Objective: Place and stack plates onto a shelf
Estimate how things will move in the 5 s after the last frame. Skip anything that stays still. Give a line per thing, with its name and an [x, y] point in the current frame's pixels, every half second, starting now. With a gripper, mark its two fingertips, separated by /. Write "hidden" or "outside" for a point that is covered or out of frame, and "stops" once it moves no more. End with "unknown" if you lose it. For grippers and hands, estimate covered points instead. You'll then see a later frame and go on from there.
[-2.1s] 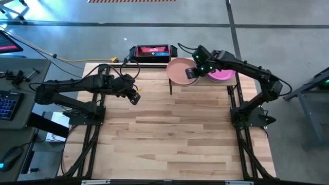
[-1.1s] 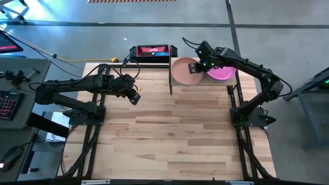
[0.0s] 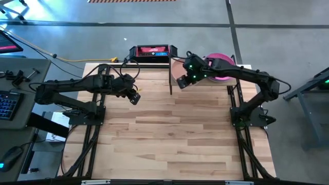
robot's left gripper: [135, 91]/[138, 93] [135, 91]/[138, 93] [135, 91]/[138, 93] [135, 91]/[138, 93] [135, 91]/[138, 93] [135, 91]/[138, 93] [135, 91]/[137, 94] [127, 85]/[129, 88] [121, 85]/[122, 88] [121, 90]/[122, 93] [126, 94]/[127, 97]
robot's right gripper: [180, 82]/[182, 81] [180, 81]/[182, 80] [181, 80]/[183, 79] [181, 92]/[183, 90] [185, 91]/[187, 89] [184, 87]/[186, 86] [186, 90]/[187, 89] [189, 78]/[191, 75] [196, 85]/[196, 82] [198, 96]/[198, 94] [200, 101]/[200, 99]

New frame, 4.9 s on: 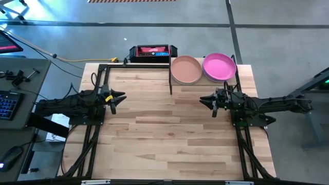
robot's right gripper: [199, 100]/[200, 98] [201, 103]/[201, 101] [201, 108]/[201, 106] [202, 111]/[202, 109] [202, 111]/[203, 109] [202, 111]/[203, 109] [204, 109]/[204, 107] [207, 106]/[207, 104] stops

